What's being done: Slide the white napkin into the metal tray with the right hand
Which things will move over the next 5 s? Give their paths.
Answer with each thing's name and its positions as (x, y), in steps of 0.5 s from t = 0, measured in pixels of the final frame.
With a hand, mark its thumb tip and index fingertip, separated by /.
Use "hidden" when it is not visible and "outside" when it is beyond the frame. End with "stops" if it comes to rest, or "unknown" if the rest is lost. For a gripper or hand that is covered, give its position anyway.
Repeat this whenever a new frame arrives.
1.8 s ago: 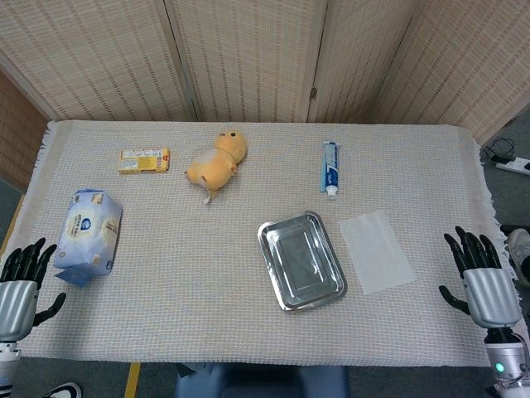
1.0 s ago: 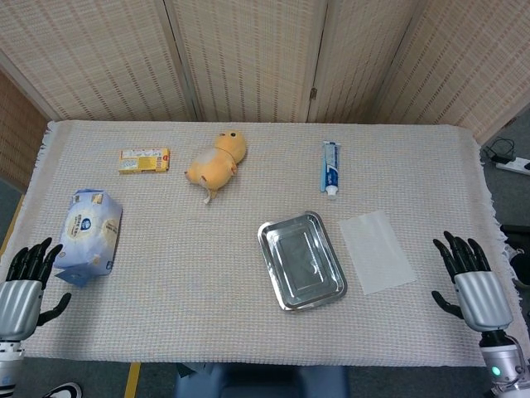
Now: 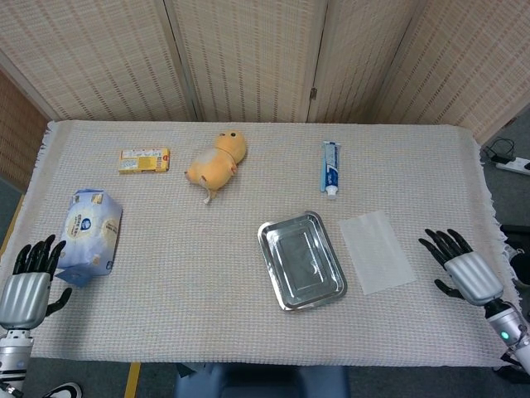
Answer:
white napkin: (376, 252) (376, 252) (376, 252) (375, 252) (373, 253) (372, 253) (372, 253) (371, 253) (367, 254) (362, 257) (359, 264)
right hand: (436, 280)/(419, 240) (430, 269)/(411, 235) (423, 272)/(404, 239) (415, 274)/(396, 242) (404, 280)/(383, 248) (402, 284)/(381, 252) (413, 274)/(394, 241) (403, 261)/(384, 232) (395, 258)/(376, 235) (389, 259)/(373, 244) (387, 262)/(382, 256)

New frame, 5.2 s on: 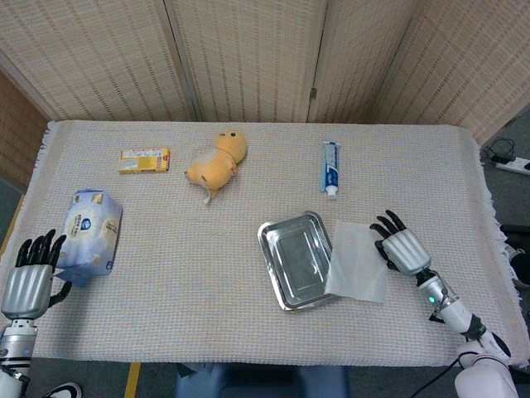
white napkin: (358, 262) (355, 261) (352, 263) (351, 261) (347, 251) (322, 255) (299, 263) (294, 264) (296, 262) (298, 262) (301, 261)
right hand: (387, 261)/(383, 256) (385, 261)/(383, 256) (382, 263)/(378, 258) (381, 262)/(378, 257) (374, 254)/(374, 250) (344, 255)/(344, 250) (323, 260)/(322, 255) (318, 260)/(316, 255) (323, 257)/(320, 253) (326, 256)/(319, 250) (329, 253)/(297, 228)

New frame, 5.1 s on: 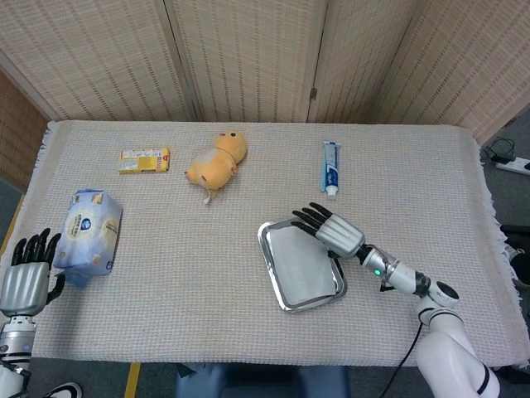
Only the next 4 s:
white napkin: (301, 261) (306, 260) (305, 262) (312, 263) (304, 262) stops
left hand: (63, 274)/(60, 234) (65, 275)/(63, 235) (65, 275)/(64, 235) (67, 276)/(67, 235) (67, 276)/(65, 235) (70, 278)/(69, 237) (69, 279)/(69, 237) (73, 280)/(73, 238) (75, 280)/(75, 239)
right hand: (330, 253)/(291, 223) (333, 247)/(293, 217) (330, 252)/(289, 227) (340, 255)/(299, 231) (330, 253)/(288, 232) (329, 253)/(287, 234) (326, 255)/(283, 237) (337, 241)/(301, 215) (363, 240)/(334, 205)

